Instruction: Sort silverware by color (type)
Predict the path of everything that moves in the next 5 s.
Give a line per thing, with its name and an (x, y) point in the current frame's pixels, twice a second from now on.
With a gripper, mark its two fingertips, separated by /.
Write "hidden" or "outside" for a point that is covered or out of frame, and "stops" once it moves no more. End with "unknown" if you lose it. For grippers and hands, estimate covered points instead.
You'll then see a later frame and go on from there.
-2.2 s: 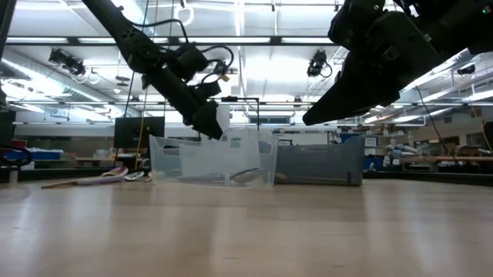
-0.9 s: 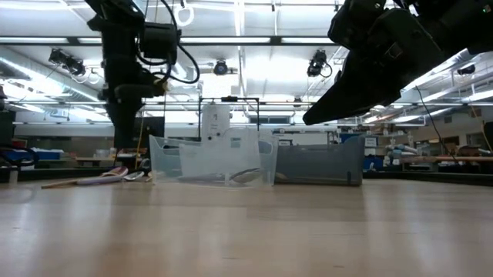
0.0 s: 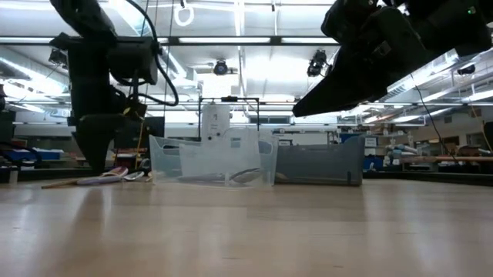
gold spoon: (80, 182) (80, 182) (79, 182) (72, 182) (66, 181) (59, 181) (52, 175) (91, 149) (130, 126) (175, 103) (222, 76)
silver utensil: (100, 181) (100, 181) (100, 181) (100, 181) (104, 181) (110, 181) (134, 181) stops
robot's left gripper: (98, 170)/(100, 172) (99, 174)/(101, 176) (103, 173)/(105, 175) (91, 170)/(96, 171) (78, 177)/(84, 180) (81, 184)/(84, 186) (79, 178)/(80, 178) (104, 150)/(104, 151) (136, 124)/(137, 124) (191, 99)/(191, 100) (228, 82)/(228, 82)
robot's right gripper: (295, 111)/(294, 113) (291, 111)/(290, 113) (290, 109)/(289, 112) (289, 106)/(288, 109) (290, 106)/(289, 109) (287, 100)/(286, 103) (287, 99)/(285, 102) (289, 103)/(288, 106) (289, 104)/(288, 107) (302, 103)/(302, 105) (316, 76)/(318, 79)

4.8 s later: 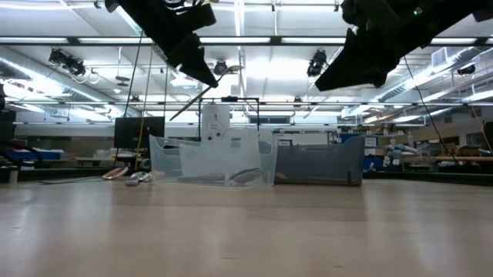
gold spoon: (207, 90) (244, 55) (262, 13) (269, 1) (273, 0) (275, 0) (276, 0) (278, 3) (284, 35) (296, 73) (310, 106)
robot's left gripper: (216, 85)/(217, 85) (252, 51)/(252, 51) outside outside outside outside outside outside (248, 37)/(248, 31) (237, 62)/(238, 59) (224, 82)/(226, 80)
robot's right gripper: (317, 86)/(318, 89) (303, 57)/(305, 60) (289, 14)/(292, 18) outside outside outside outside (273, 0)/(274, 1) (282, 46)/(282, 46) (294, 79)/(295, 80) (312, 116)/(313, 116)

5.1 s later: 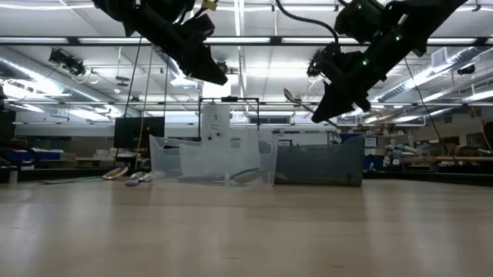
gold spoon: (312, 111) (314, 152) (317, 168) (316, 171) (314, 175) (312, 178) stops
robot's right gripper: (313, 119)/(314, 120) (316, 157)/(317, 158) (315, 166)/(318, 167) (308, 146)/(313, 149) (308, 104)/(310, 110) (360, 125)/(359, 130) (439, 139)/(431, 144) outside outside outside outside

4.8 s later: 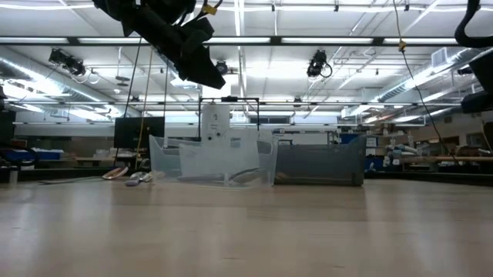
iridescent rainbow spoon: hidden hidden hidden hidden (491, 192) (471, 166) (427, 135) (382, 121) (350, 108) (324, 92) (322, 91)
robot's left gripper: (221, 87)/(224, 83) (220, 88)/(223, 84) (220, 88)/(223, 85) (219, 89)/(222, 86) (224, 84)/(225, 80) (229, 71)/(226, 66) (234, 90)/(228, 87) (249, 98)/(242, 104) (253, 84)/(245, 94) (253, 83)/(246, 93) (257, 82)/(252, 89)
robot's right gripper: outside outside outside outside outside outside (418, 131)/(418, 131) (377, 126)/(376, 126) (324, 102)/(324, 102) (303, 90)/(303, 91) (296, 87)/(296, 88)

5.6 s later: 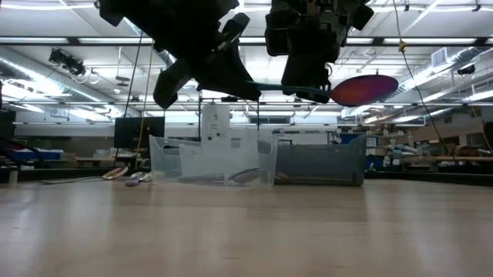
iridescent rainbow spoon: (320, 90) (295, 90) (263, 95) (234, 120) (230, 134) (232, 140) (230, 146) (228, 147) (228, 149) (229, 153) (227, 165)
robot's left gripper: (258, 94)/(257, 95) (245, 98)/(244, 99) (226, 97)/(226, 97) (204, 113)/(204, 114) (207, 122)/(207, 123) (209, 125)/(209, 126) (207, 127)/(205, 128) (209, 128)/(206, 132) (210, 123)/(203, 133) (206, 126)/(199, 135) (201, 134)/(195, 142)
robot's right gripper: (285, 83)/(286, 91) (297, 63)/(298, 77) (312, 38)/(313, 48) (320, 59)/(321, 66) (309, 65)/(310, 77) (312, 64)/(313, 76) (319, 69)/(320, 81) (322, 67)/(322, 79) stops

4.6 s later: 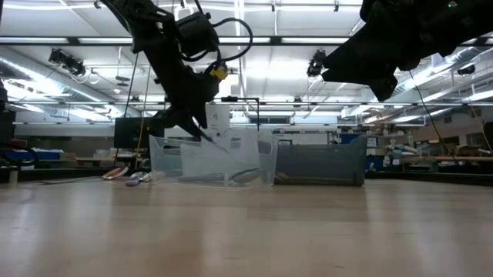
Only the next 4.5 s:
iridescent rainbow spoon: (229, 153) (226, 168) (225, 174) stops
robot's left gripper: (205, 127)/(198, 136) (200, 135)/(194, 142) (198, 137)/(194, 143) (193, 121)/(191, 125) (174, 120)/(176, 121) (160, 114)/(162, 115) (138, 131)/(141, 132) (104, 153)/(112, 154) (95, 168)/(104, 169) (88, 181)/(97, 182)
robot's right gripper: (322, 67)/(322, 78) (324, 65)/(323, 76) (324, 65)/(323, 76) (324, 67)/(324, 78) (328, 69)/(326, 80) (314, 79)/(316, 88) (310, 75)/(312, 82) (309, 75)/(310, 82) (308, 71)/(309, 78) (307, 68)/(308, 75)

